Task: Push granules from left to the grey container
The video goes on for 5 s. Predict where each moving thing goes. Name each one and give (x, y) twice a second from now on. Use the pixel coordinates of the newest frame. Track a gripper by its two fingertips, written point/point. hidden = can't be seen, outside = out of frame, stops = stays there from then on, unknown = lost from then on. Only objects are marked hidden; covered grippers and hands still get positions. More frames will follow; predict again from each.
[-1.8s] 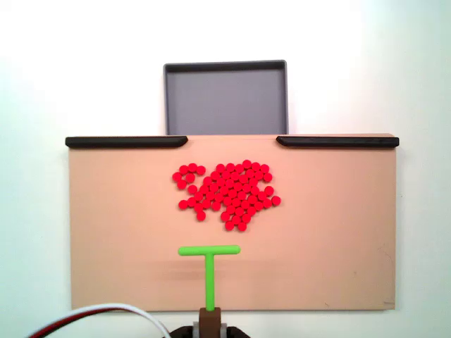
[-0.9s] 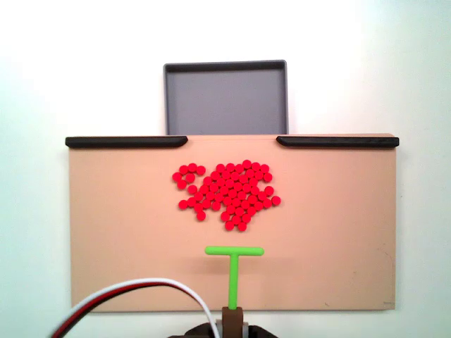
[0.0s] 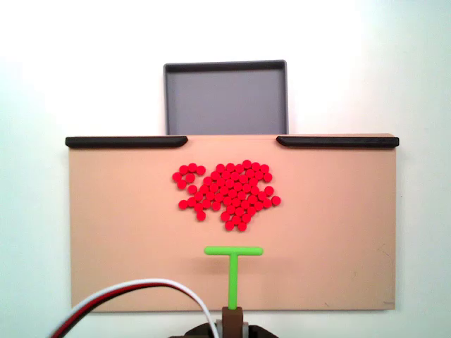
green T-shaped pusher: (233, 283) (233, 283) (233, 283) (223, 288) (202, 296) (157, 276) (115, 224) (114, 196) (127, 185) (141, 184) (150, 182)
black robot gripper: (219, 322)/(246, 323) (219, 322)/(246, 323) (219, 322)/(245, 323) (197, 322)/(220, 330) (161, 324)/(180, 337) (110, 289)/(121, 311) (66, 228)/(76, 252) (68, 196)/(76, 219) (84, 182)/(88, 203) (100, 178)/(103, 200) (110, 176)/(113, 197)

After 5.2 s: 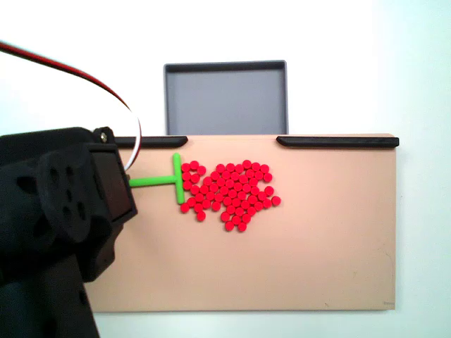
green T-shaped pusher: (154, 181) (163, 178) (171, 174) (177, 170) (180, 166) (182, 161) (183, 157) (187, 153) (192, 147) (196, 143) (200, 140)
red granules: (228, 192) (230, 191) (231, 191) (233, 189) (234, 188) (234, 187) (235, 186) (235, 185) stops
black robot gripper: (114, 175)/(117, 196) (126, 173)/(130, 194) (136, 169)/(140, 189) (144, 166)/(149, 186) (148, 164)/(154, 184) (151, 162)/(158, 181) (153, 160)/(161, 178) (157, 157)/(166, 174) (164, 153)/(174, 170) (170, 150)/(181, 167) (174, 149)/(185, 164)

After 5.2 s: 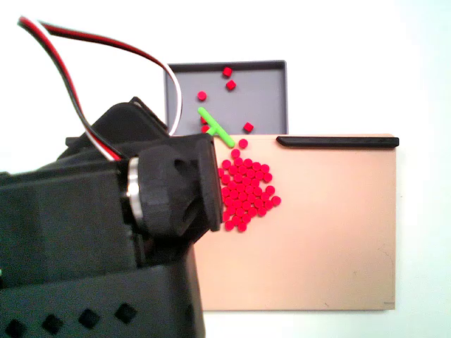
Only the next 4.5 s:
green T-shaped pusher: (201, 139) (200, 138) (202, 139) (206, 138) (203, 170) (202, 266) (203, 294) stops
black robot gripper: (175, 148)/(187, 163) (176, 149)/(189, 164) (179, 151)/(193, 164) (184, 154)/(201, 166) (176, 199)/(199, 210) (181, 309)/(208, 313) outside outside outside outside

